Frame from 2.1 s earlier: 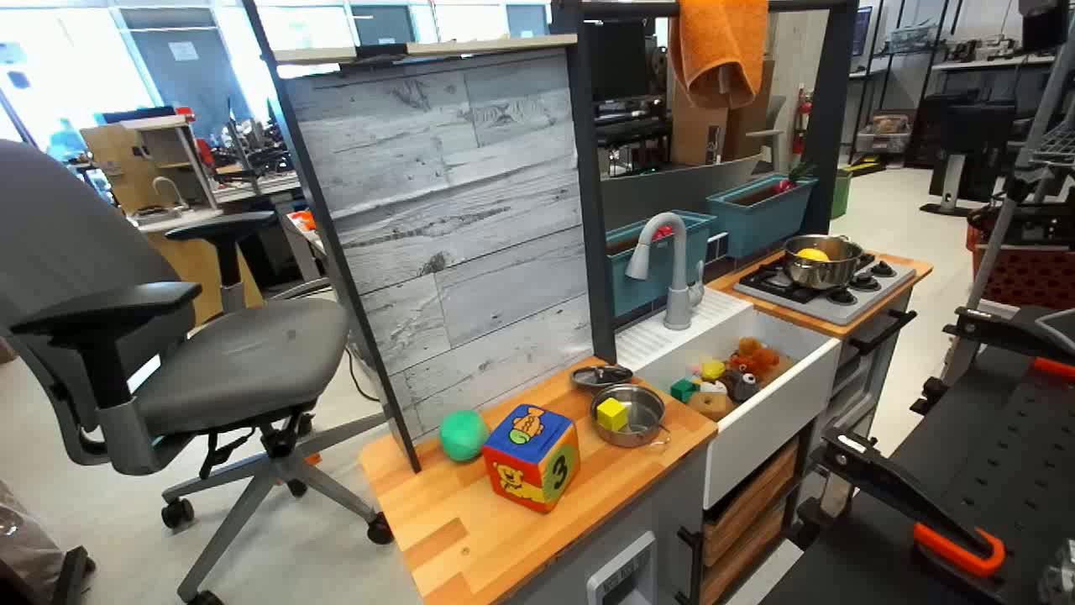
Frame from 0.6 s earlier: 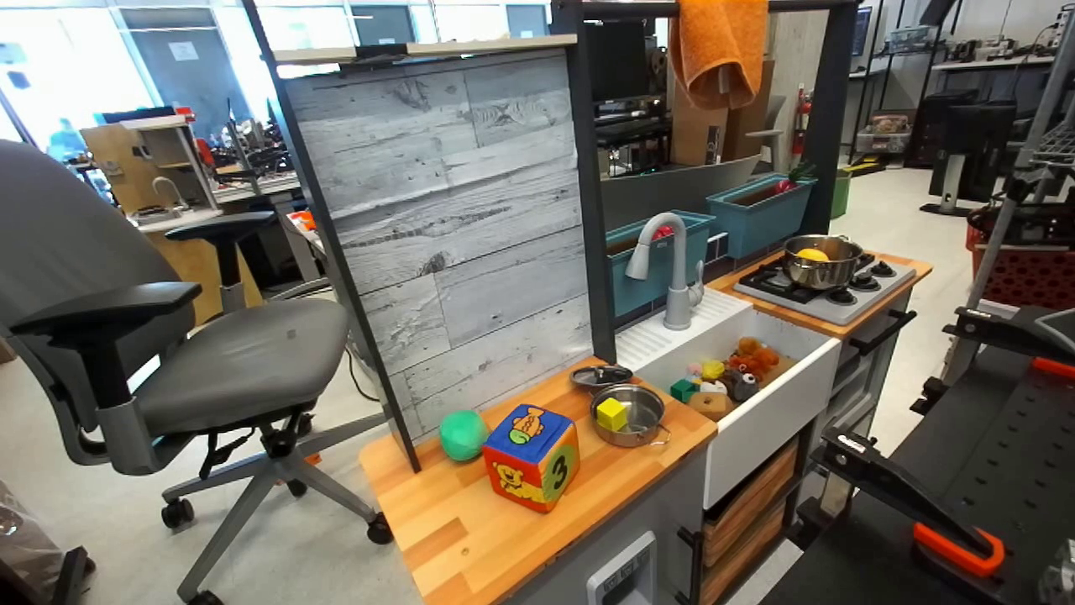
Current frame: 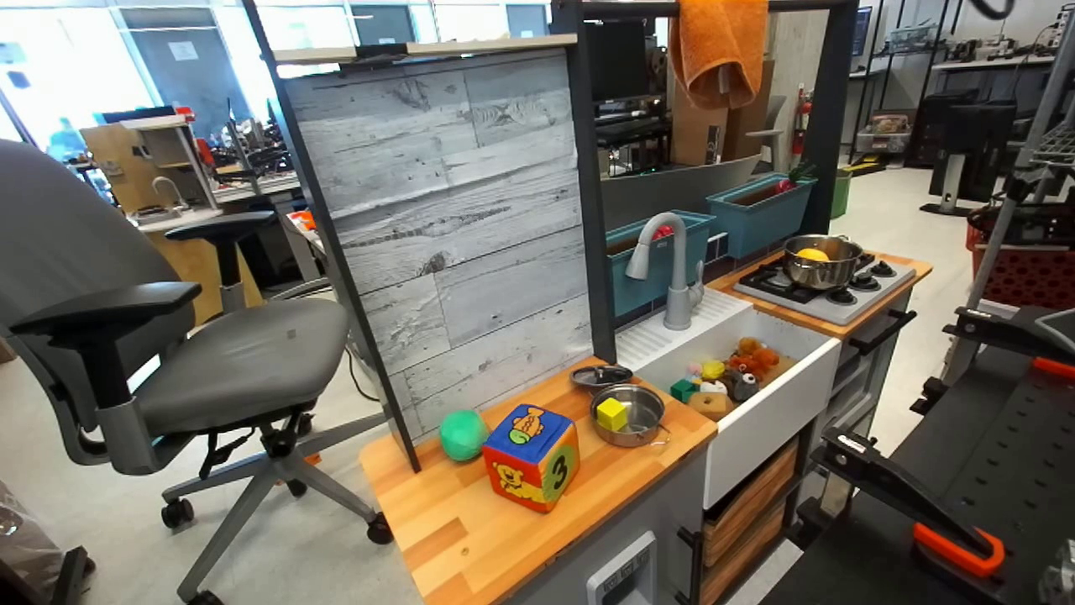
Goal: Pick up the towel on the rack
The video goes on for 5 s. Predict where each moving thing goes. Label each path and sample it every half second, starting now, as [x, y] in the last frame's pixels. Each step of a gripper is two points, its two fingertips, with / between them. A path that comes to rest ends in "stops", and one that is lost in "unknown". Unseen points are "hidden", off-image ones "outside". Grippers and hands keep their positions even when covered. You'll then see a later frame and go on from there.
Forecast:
orange towel: [719, 47] [716, 47] [703, 47] [700, 45] [714, 41] [726, 39] [718, 41] [698, 47] stops
black robot gripper: outside outside [706, 11]/[727, 22] [712, 17]/[718, 20] [728, 10]/[734, 13] [741, 5]/[747, 8] [732, 9]/[738, 13] [708, 21]/[715, 25] [704, 21]/[718, 30] [697, 17]/[731, 40] outside

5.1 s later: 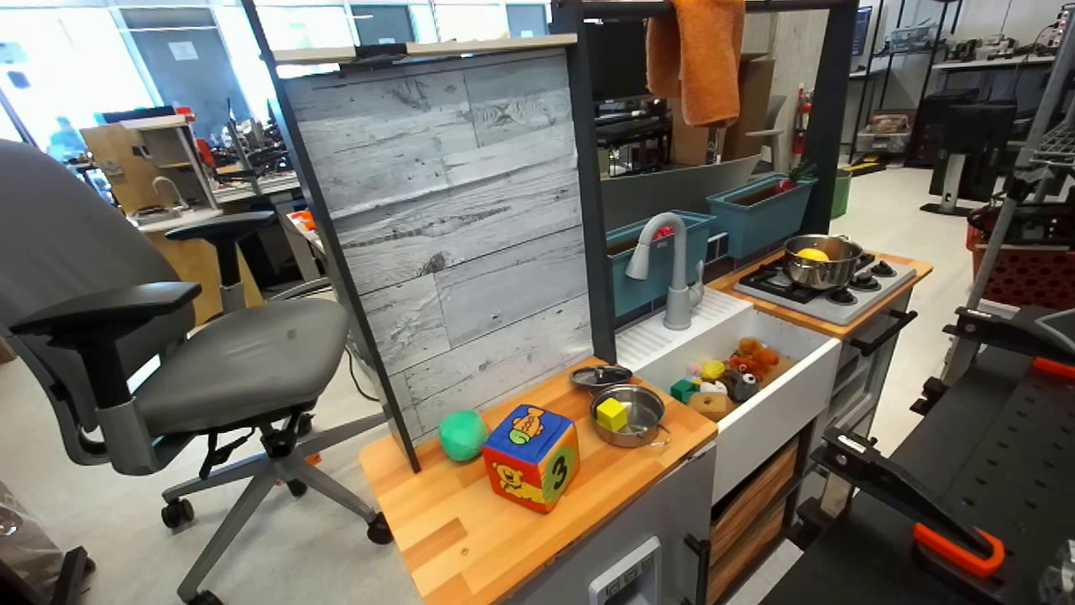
orange towel: [697, 55] [697, 55] [697, 55] [696, 55] [691, 55] [691, 58] [694, 61] [698, 88] [714, 227] [764, 344] [764, 344]
black robot gripper: outside outside outside [699, 3]/[731, 19] [703, 13]/[722, 23] [707, 17]/[725, 27] [708, 14]/[737, 30] [716, 22]/[734, 33] [719, 46]/[753, 64] [722, 49]/[781, 81] [722, 49]/[781, 81]

